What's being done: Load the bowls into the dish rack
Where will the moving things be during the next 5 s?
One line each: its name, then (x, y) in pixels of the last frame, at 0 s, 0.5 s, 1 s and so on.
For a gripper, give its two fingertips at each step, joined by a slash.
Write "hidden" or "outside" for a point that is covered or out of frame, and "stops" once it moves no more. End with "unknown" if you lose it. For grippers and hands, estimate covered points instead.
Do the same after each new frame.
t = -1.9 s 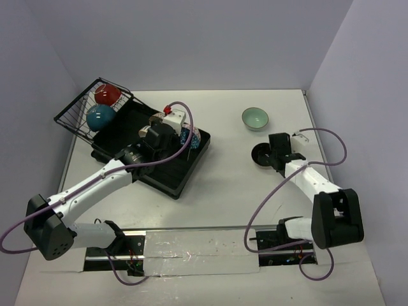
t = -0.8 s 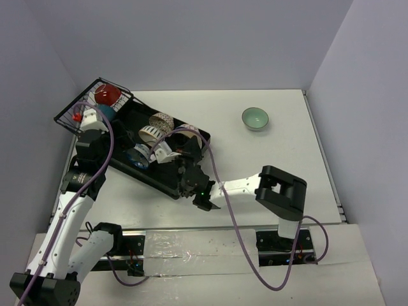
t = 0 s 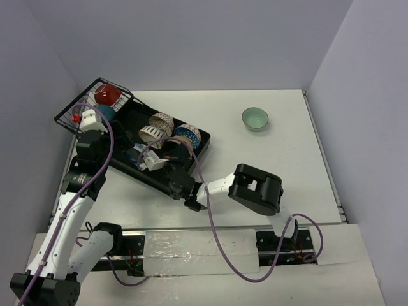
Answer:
pale green bowl: (255, 119) (255, 119) (255, 119) (255, 119) (255, 119) (255, 119) (255, 119) (255, 119) (253, 118) (244, 128) (228, 150)
robot's left gripper: (108, 141)/(130, 133) (107, 142)/(129, 133) (107, 142)/(129, 133) (106, 142)/(128, 133) (106, 142)/(128, 133) (107, 142)/(129, 134) (109, 141)/(131, 134) (109, 141)/(132, 135) (110, 141)/(133, 135) (119, 140)/(141, 138) (170, 144)/(186, 159)
robot's right gripper: (183, 141)/(184, 141) (186, 138)/(187, 138) (185, 141)/(185, 140) (181, 144)/(181, 143) (179, 151)/(187, 139) (214, 109)/(239, 104) (255, 112)/(272, 122) (258, 118)/(270, 127) (260, 122)/(265, 126) (262, 131)/(263, 132) (235, 154)/(236, 154)

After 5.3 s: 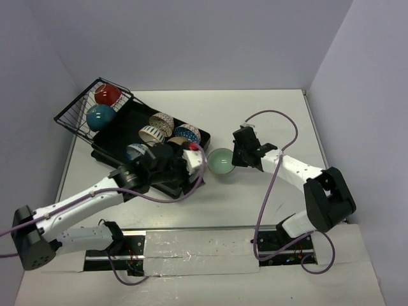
pale green bowl: (221, 161) (226, 161) (230, 164) (232, 165) (232, 166) (230, 166) (223, 157) (193, 155) (168, 155) (167, 159) (170, 164)
robot's left gripper: (196, 161)/(205, 183) (217, 173)/(217, 194) (224, 175)/(222, 190) (224, 179)/(224, 185) (225, 178)/(224, 184) (225, 184)/(225, 184) (227, 178)/(227, 179) (188, 157)/(189, 157) (169, 152)/(169, 152) (168, 155)/(168, 155) (171, 159)/(171, 159)
robot's right gripper: (234, 161)/(235, 161) (239, 160)/(240, 161) (242, 165)/(244, 165) (243, 166)/(244, 166) (243, 166)/(244, 166) (238, 162)/(253, 163) (254, 150)/(274, 154) (252, 151)/(274, 155) (251, 150)/(272, 153) stops

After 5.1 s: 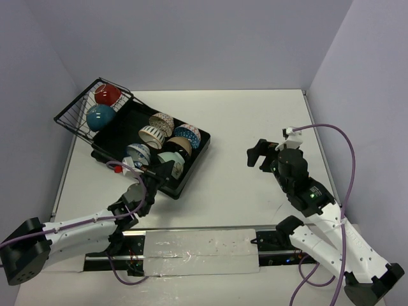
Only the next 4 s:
robot's left gripper: (172, 160)/(172, 160) (166, 164)/(166, 163) (168, 162)/(168, 161) (166, 168)/(168, 163) (164, 170)/(171, 158) (142, 145)/(164, 136) (94, 144)/(119, 139) (91, 149)/(117, 145) (92, 151)/(118, 147)
robot's right gripper: (249, 150)/(271, 153) (248, 151)/(270, 153) (248, 151)/(270, 153) (249, 151)/(271, 153) (249, 152)/(271, 154) (259, 146)/(282, 150) (293, 144)/(317, 151) (307, 149)/(331, 157) (303, 148)/(328, 154)

